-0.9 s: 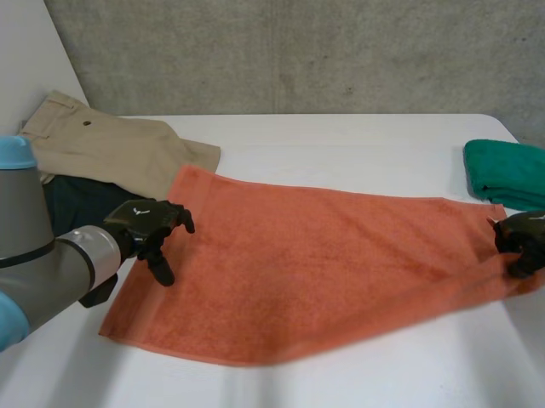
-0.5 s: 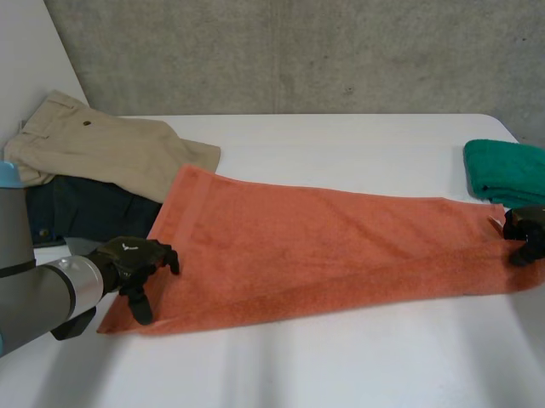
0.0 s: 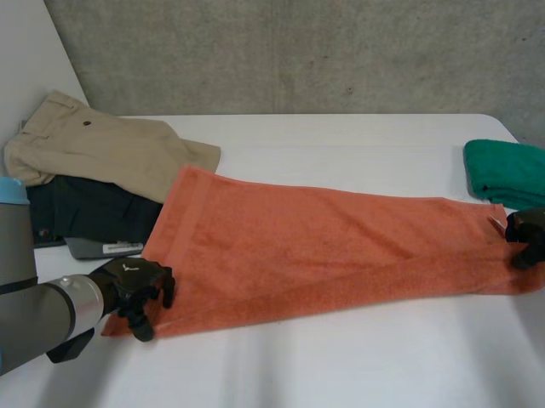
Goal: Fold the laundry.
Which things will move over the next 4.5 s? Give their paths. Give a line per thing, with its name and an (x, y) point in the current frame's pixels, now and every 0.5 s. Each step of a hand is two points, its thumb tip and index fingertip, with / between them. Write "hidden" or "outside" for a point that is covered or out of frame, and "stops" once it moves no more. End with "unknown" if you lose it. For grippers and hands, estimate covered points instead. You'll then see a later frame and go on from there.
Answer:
orange towel: (301, 252) (307, 249) (329, 229) (329, 193) (312, 181) (331, 196) (337, 201) (336, 199) (333, 200) (325, 260)
left robot hand: (146, 337)/(167, 306) (138, 325)/(153, 308) (115, 225)/(131, 215) (134, 121)/(147, 114) (141, 168)/(153, 159) (144, 185)/(155, 174) (150, 176)/(160, 164) (141, 178)/(151, 167) (130, 196)/(141, 187) (102, 297)/(120, 286)
right robot hand: (517, 263)/(509, 241) (524, 262)/(514, 240) (540, 248)/(519, 225) (526, 167)/(510, 147) (488, 204)/(477, 188) (482, 223)/(459, 189) (472, 237)/(448, 206) (484, 227)/(469, 209) (494, 245)/(478, 232) (535, 303)/(526, 292)

